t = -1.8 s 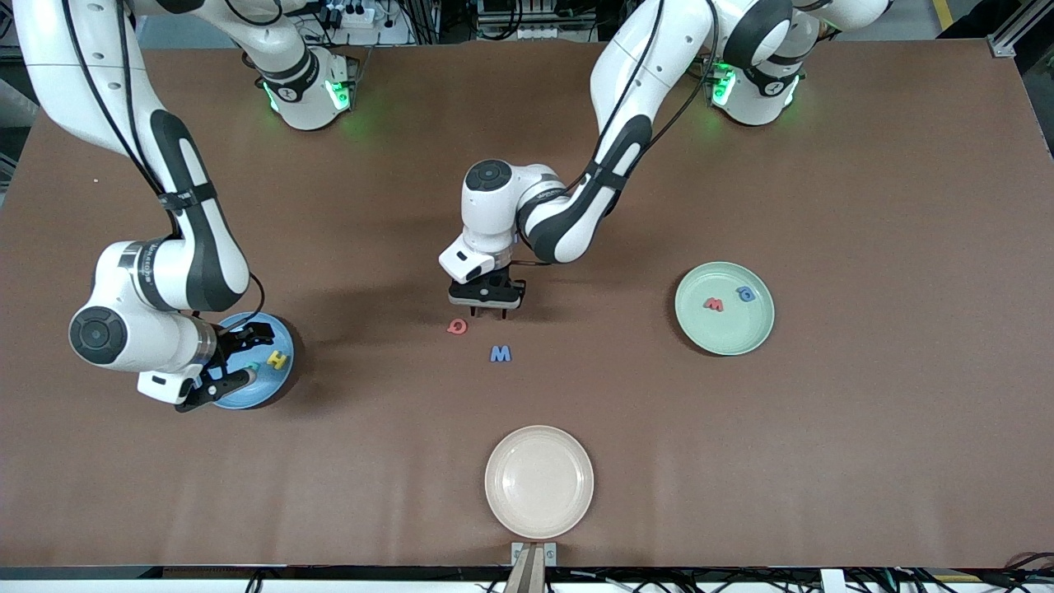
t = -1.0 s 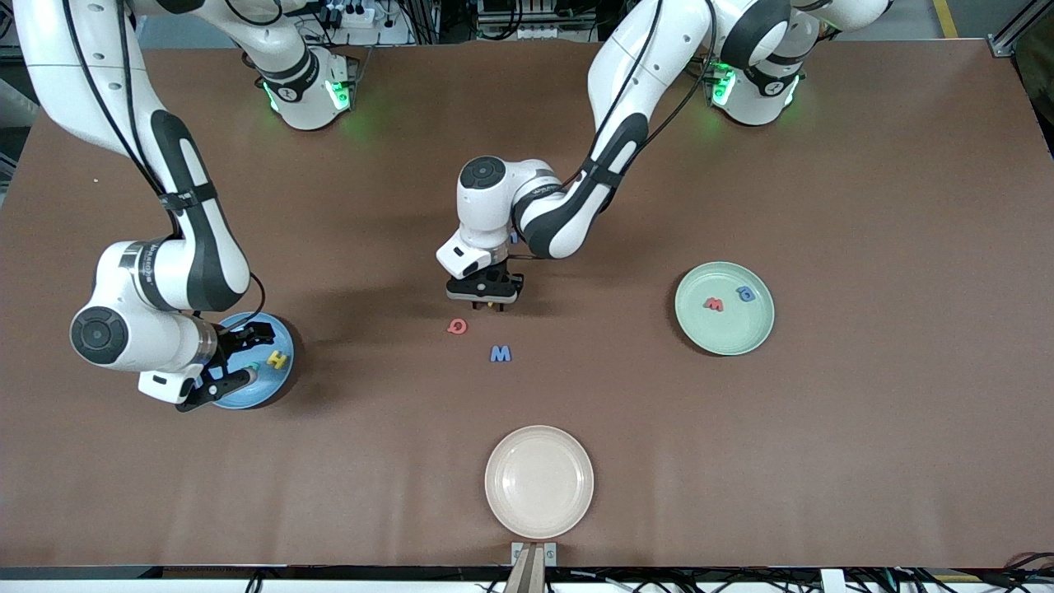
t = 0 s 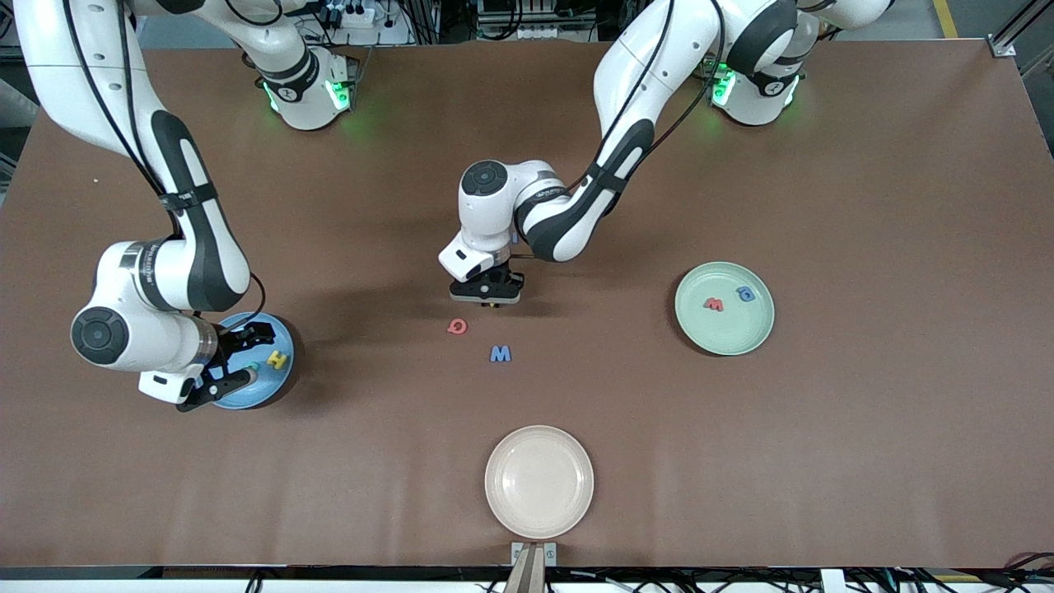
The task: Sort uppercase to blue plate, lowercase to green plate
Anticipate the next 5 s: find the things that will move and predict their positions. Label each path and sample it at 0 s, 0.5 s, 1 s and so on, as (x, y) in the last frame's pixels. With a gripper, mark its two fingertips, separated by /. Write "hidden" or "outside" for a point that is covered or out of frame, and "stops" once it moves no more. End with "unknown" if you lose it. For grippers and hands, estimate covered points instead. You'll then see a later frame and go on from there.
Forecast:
robot's left gripper: (482, 302)/(494, 303) (486, 308)/(498, 308) (497, 318)/(510, 318) (549, 334)/(562, 333) (609, 341)/(623, 339) (675, 343)/(689, 341) (709, 341)/(722, 338) (726, 335)/(738, 333) (739, 329)/(753, 327) (734, 331)/(764, 327) (738, 338)/(777, 333)
robot's right gripper: (227, 360)/(269, 340) (228, 359)/(270, 339) (248, 355)/(291, 337) (304, 346)/(348, 331) (356, 343)/(398, 325) (370, 345)/(411, 326) stops

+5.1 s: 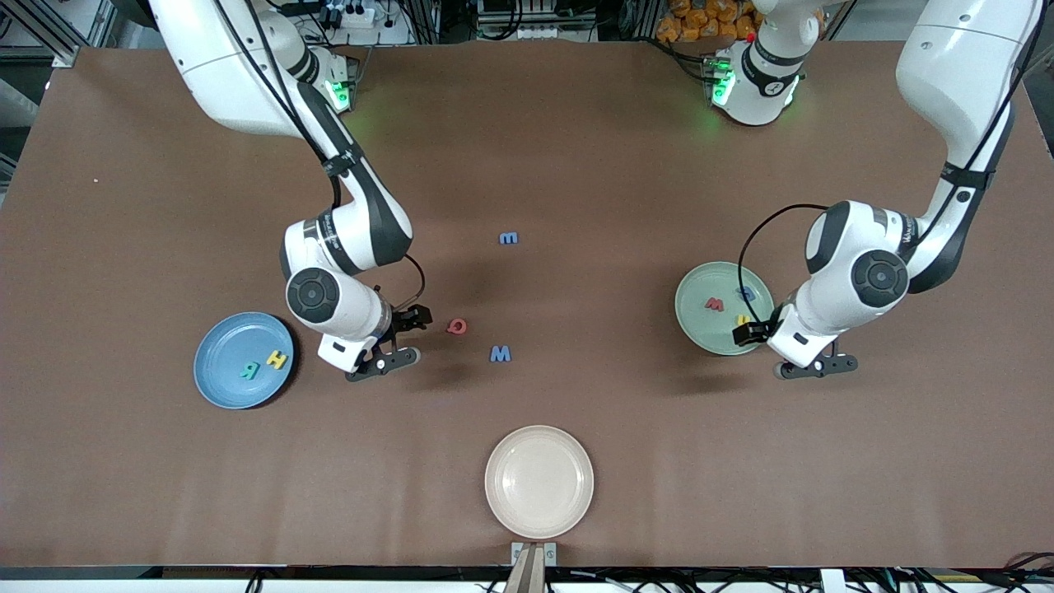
robot's left gripper: (742, 342)/(783, 337) (744, 348)/(789, 342) (749, 362)/(794, 352) (730, 351)/(776, 337) (673, 328)/(714, 305) (629, 305)/(662, 274) (604, 312)/(623, 273) (568, 312)/(581, 271) (544, 303)/(551, 260) (521, 286)/(528, 244) (501, 266)/(512, 228)
robot's right gripper: (379, 339)/(421, 325) (390, 331)/(432, 320) (396, 327)/(438, 318) (411, 323)/(454, 320) (415, 318)/(455, 332) (427, 316)/(460, 340) (439, 314)/(471, 338) (440, 313)/(473, 336) (440, 312)/(472, 334) (448, 322)/(462, 331) (447, 323)/(460, 331)

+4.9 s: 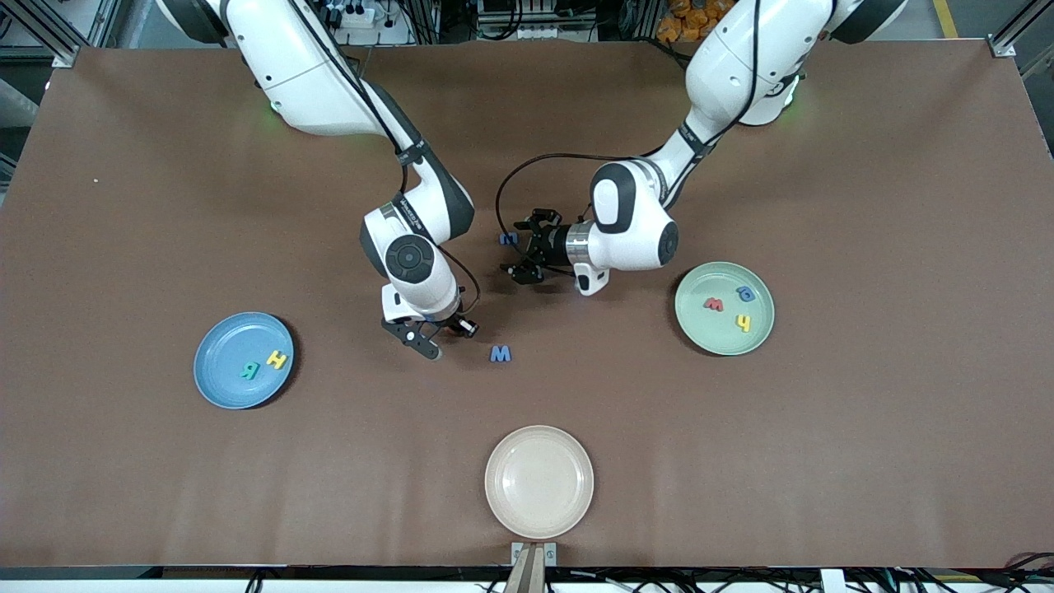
robot's left gripper: (502, 267)/(514, 229) (495, 253)/(510, 219) (499, 235)/(517, 203) (500, 238)/(517, 206) (504, 247)/(519, 214) (504, 246)/(519, 213) (505, 246)/(518, 213) (504, 244)/(515, 216) (504, 236)/(509, 224) (504, 234)/(508, 224) (497, 219)/(502, 208)
robot's right gripper: (448, 322)/(461, 331) (428, 331)/(442, 339) (376, 336)/(392, 342) (315, 345)/(332, 348) (245, 357)/(263, 355) (208, 359)/(233, 353) (197, 361)/(243, 348) stops

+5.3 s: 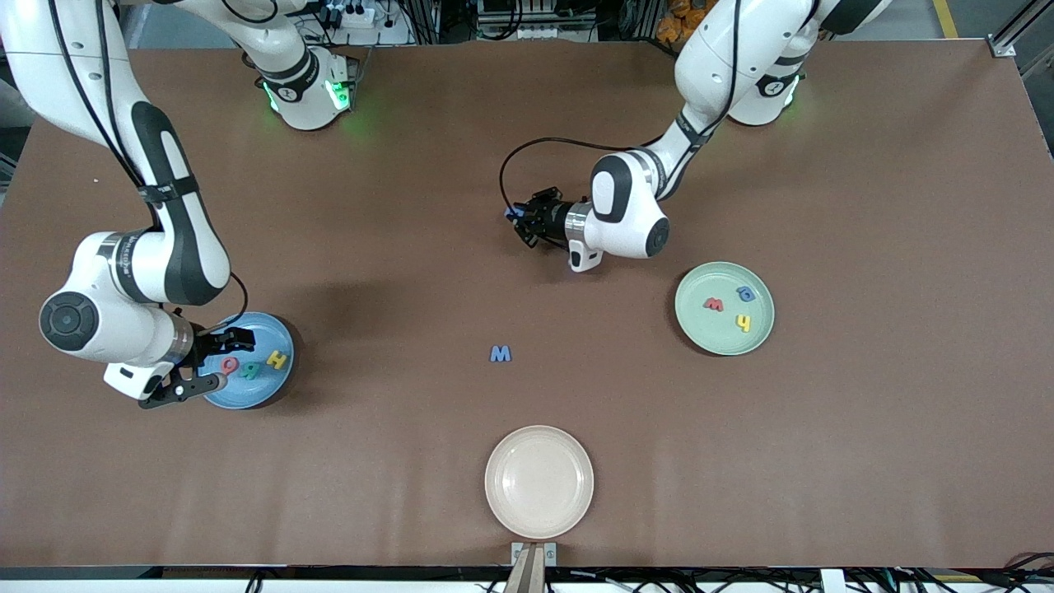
blue lowercase letter m: (514, 214) (553, 198) (595, 190) (650, 197) (700, 215) (735, 238) hidden hidden hidden hidden (726, 298)
robot's left gripper: (509, 218)/(514, 207) (548, 202)/(556, 194) (587, 191)/(596, 184) (645, 197)/(656, 191) (701, 221)/(712, 216) (733, 241)/(745, 238) (732, 261)/(744, 257) (733, 277)/(744, 274) (731, 282)/(747, 277) (722, 284)/(757, 274) (732, 289)/(772, 278)
robot's right gripper: (204, 361)/(249, 347) (221, 361)/(267, 348) (251, 355)/(297, 346) (301, 348)/(346, 341) (346, 346)/(392, 340) (406, 344)/(451, 345) (458, 346)/(502, 348) (483, 349)/(526, 350) stops

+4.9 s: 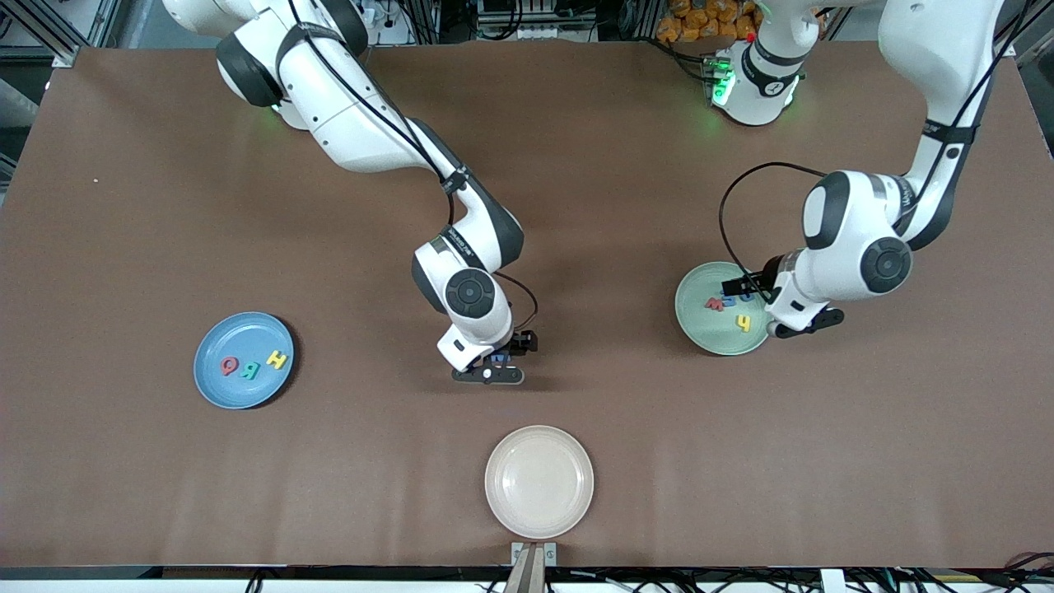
robot's left gripper: (728, 288)/(768, 277) (790, 290)/(834, 276) (856, 292)/(903, 274) (886, 290)/(935, 273) (892, 287)/(942, 271) (901, 284)/(953, 268) (911, 267)/(970, 258) (910, 260)/(971, 254) (895, 259)/(957, 254) (889, 260)/(950, 256) (879, 259)/(939, 255)
robot's right gripper: (480, 349)/(522, 350) (480, 351)/(522, 352) (480, 353)/(522, 353) (491, 358)/(511, 358) (485, 365)/(504, 365) (433, 388)/(453, 387) (384, 390)/(405, 388) (353, 379)/(374, 375) (282, 384)/(302, 376) (239, 377)/(265, 363) (236, 365)/(278, 342)

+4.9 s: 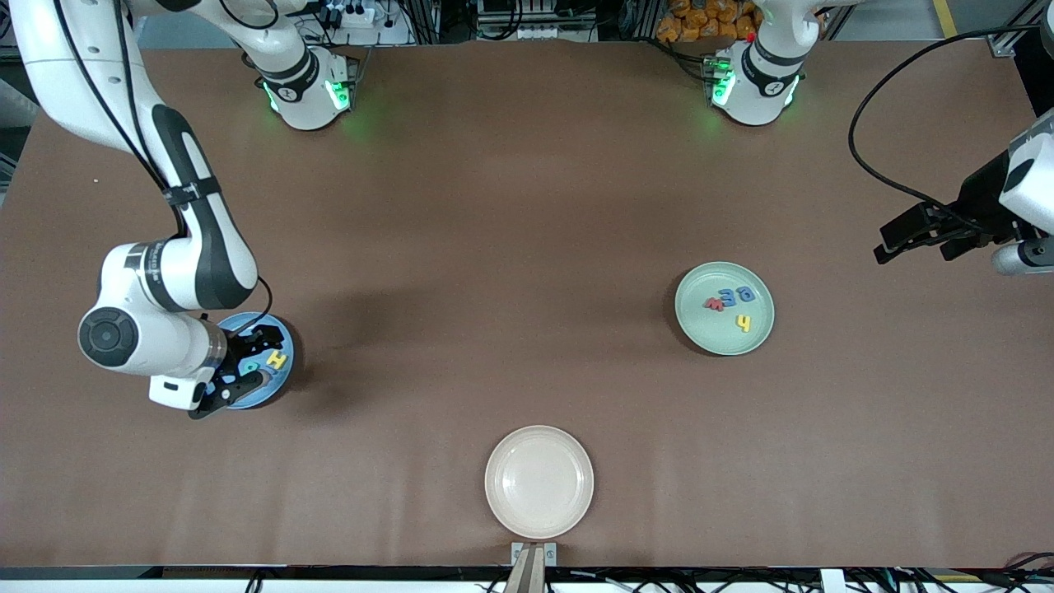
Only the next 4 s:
robot's left gripper: (879, 259)/(940, 255) (880, 258)/(940, 253) (882, 247)/(944, 243) (887, 245)/(951, 241) (888, 245)/(953, 240) (887, 244)/(953, 240) (895, 240)/(964, 238) (882, 235)/(952, 235) unknown
robot's right gripper: (235, 369)/(277, 345) (240, 325)/(285, 307) (202, 300)/(257, 286) (114, 250)/(180, 238) (40, 223)/(112, 214) (35, 222)/(108, 213) stops

